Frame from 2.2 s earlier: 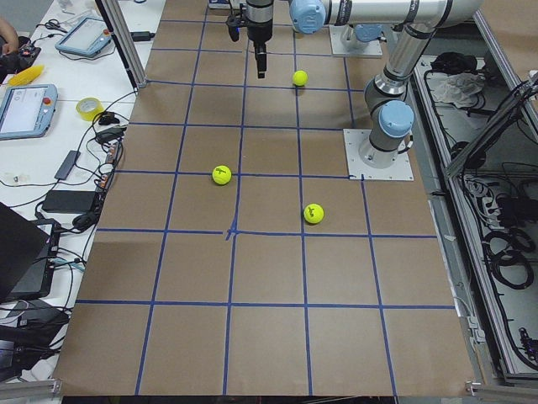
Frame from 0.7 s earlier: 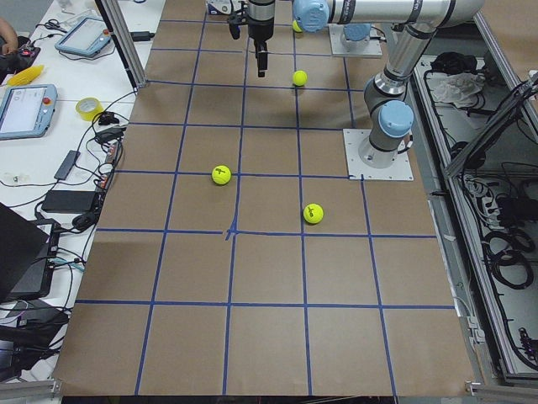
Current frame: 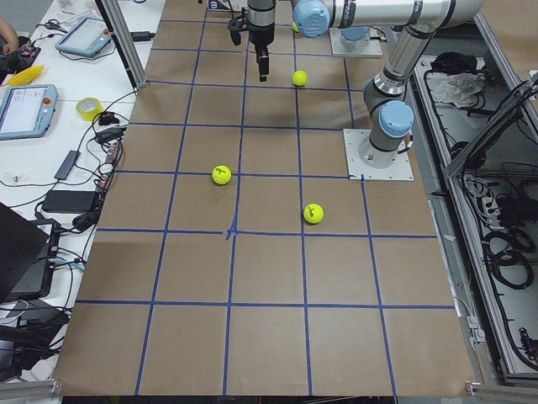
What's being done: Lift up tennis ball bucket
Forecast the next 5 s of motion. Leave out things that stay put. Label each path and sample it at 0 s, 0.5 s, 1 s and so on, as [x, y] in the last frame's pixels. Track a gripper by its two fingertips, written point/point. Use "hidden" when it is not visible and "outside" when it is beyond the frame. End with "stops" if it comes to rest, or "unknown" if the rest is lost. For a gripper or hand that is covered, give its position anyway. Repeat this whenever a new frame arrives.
clear tennis ball can: [221, 3] [221, 3] [221, 3] [221, 4] [221, 4] [221, 5] [220, 7] [219, 9] [219, 18] [222, 50] [230, 68]
left gripper: outside outside outside outside outside outside outside outside [212, 18]/[223, 23] [213, 56]/[231, 57] [221, 77]/[239, 77]

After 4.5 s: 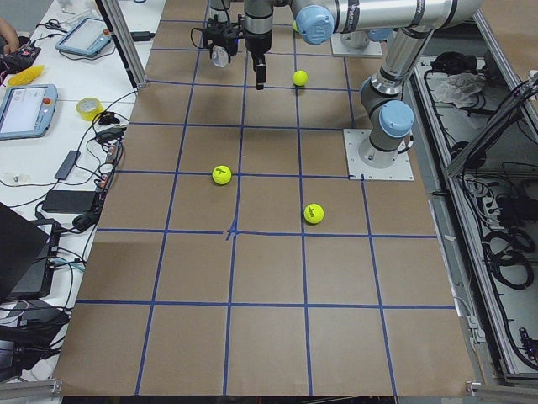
clear tennis ball can: [221, 48] [229, 66] [235, 80] [235, 84] stops
left gripper: [212, 54]/[230, 55] [220, 75]/[238, 75] [223, 83]/[242, 83] [216, 65]/[236, 66] [210, 48]/[231, 48] outside outside outside outside outside outside
right gripper: [260, 89]/[261, 80] [262, 89]/[263, 80] [263, 90]/[264, 80] [262, 91]/[263, 81] [261, 92]/[262, 82] [251, 96]/[253, 87] [239, 102]/[241, 92] [230, 108]/[232, 98] [229, 113]/[231, 102] [231, 109]/[232, 99] [232, 106]/[233, 98]

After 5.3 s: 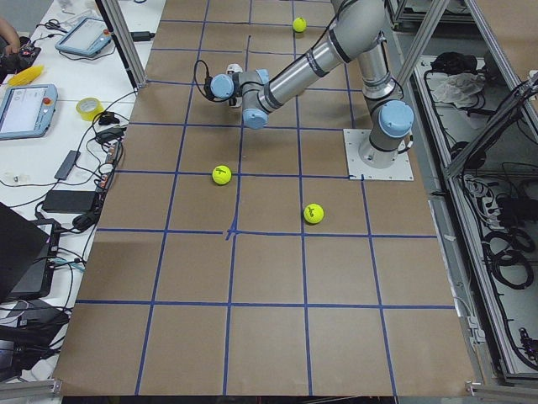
clear tennis ball can: [234, 85] [218, 77] [212, 79] [207, 82] [207, 85] [214, 87] stops
right gripper: [232, 104]/[233, 98] [217, 90]/[218, 84] [211, 82]/[212, 77] [206, 75]/[207, 70] [205, 72]/[206, 67] [211, 73]/[213, 67] [212, 70]/[217, 62] [213, 62]/[219, 54] [216, 52]/[219, 44] [227, 65]/[229, 56] [239, 80]/[240, 70]

